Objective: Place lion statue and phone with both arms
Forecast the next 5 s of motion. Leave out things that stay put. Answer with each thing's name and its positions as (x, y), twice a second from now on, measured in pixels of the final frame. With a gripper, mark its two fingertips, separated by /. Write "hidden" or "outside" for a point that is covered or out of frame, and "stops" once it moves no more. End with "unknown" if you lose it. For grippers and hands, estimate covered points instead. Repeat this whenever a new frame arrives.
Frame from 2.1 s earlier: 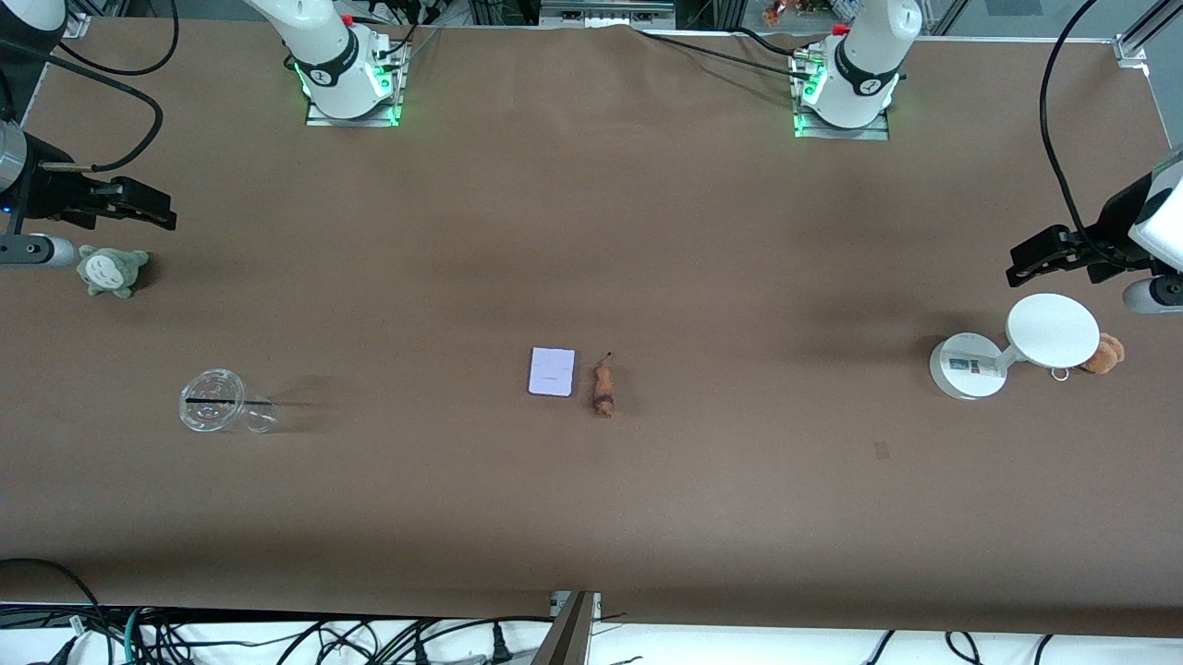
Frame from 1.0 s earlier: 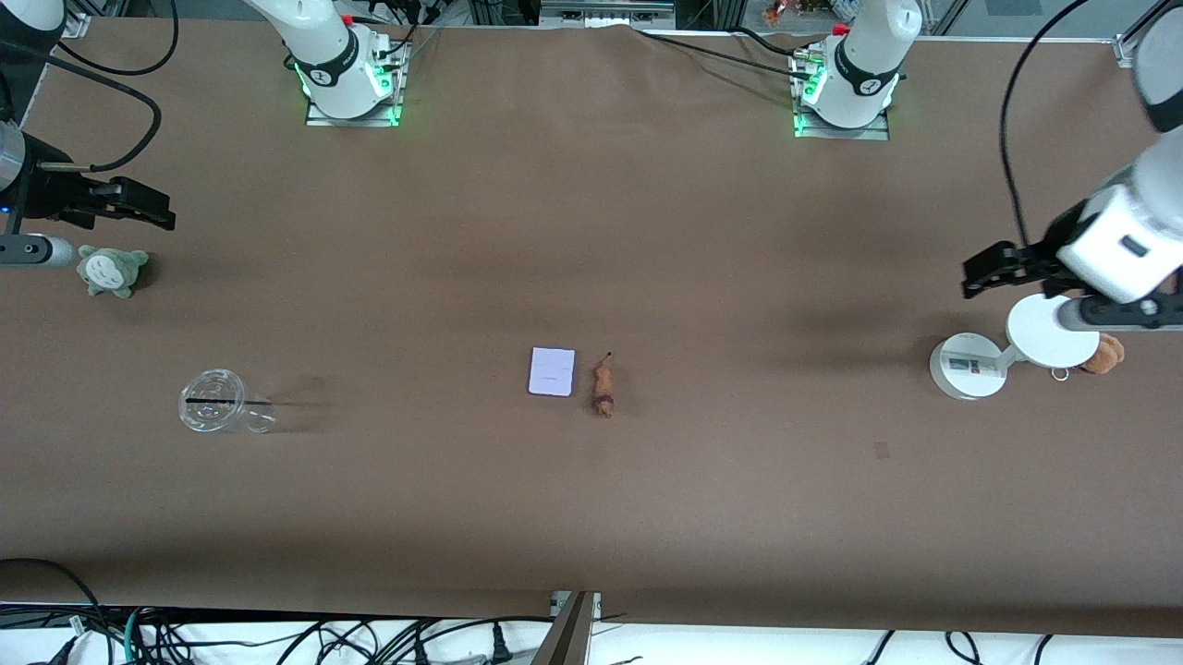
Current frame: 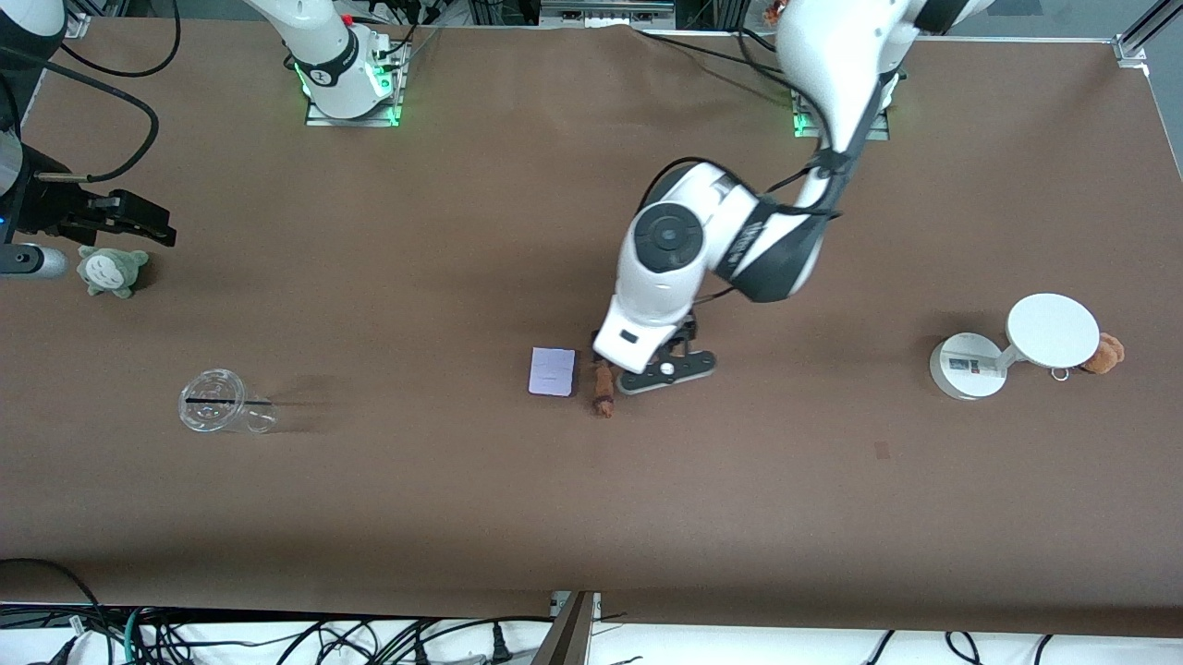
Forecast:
brown lion statue: (603, 386) (603, 386) (603, 386) (603, 386) (605, 391) hidden hidden hidden (860, 392) stops
robot's left gripper: (613, 359)/(667, 345) (569, 373)/(617, 358) (571, 390)/(618, 377) (573, 394)/(617, 382) (591, 399)/(611, 396) (640, 428)/(661, 427) (741, 405)/(763, 406) (847, 402)/(869, 404) (844, 396)/(864, 398) (848, 397)/(868, 399) (845, 396)/(893, 399)
robot's right gripper: (98, 239)/(170, 240) (100, 243)/(172, 244) (111, 248)/(180, 248) (132, 281)/(198, 281) (159, 298)/(221, 301) (262, 352)/(320, 360) (365, 380)/(419, 388) (472, 384)/(521, 392) (507, 377)/(555, 382) (521, 376)/(569, 381) (529, 374)/(577, 376)

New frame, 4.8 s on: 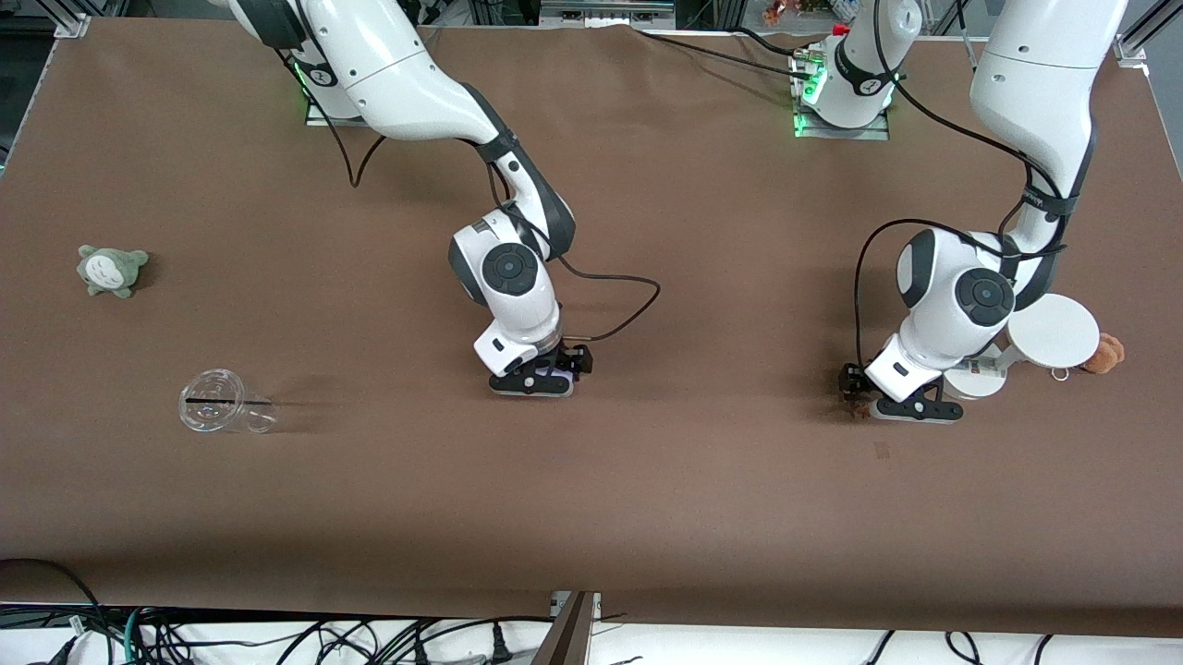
lavender folded phone: (551, 371) (551, 371) (536, 378) (404, 414) (367, 417) (338, 417) (326, 417) stops
robot's left gripper: (847, 396)/(881, 399) (846, 393)/(897, 397) (879, 350)/(941, 356) (933, 305)/(1006, 311) (1016, 292)/(1096, 299) (1003, 294)/(1082, 302) stops
robot's right gripper: (528, 374)/(576, 377) (531, 375)/(576, 377) (515, 387)/(556, 388) (385, 415)/(430, 419) (329, 414)/(372, 418) (317, 420)/(359, 420) (304, 422)/(346, 420) (295, 423)/(345, 420) (265, 435)/(321, 431) (190, 376)/(255, 373) (115, 268)/(186, 269)

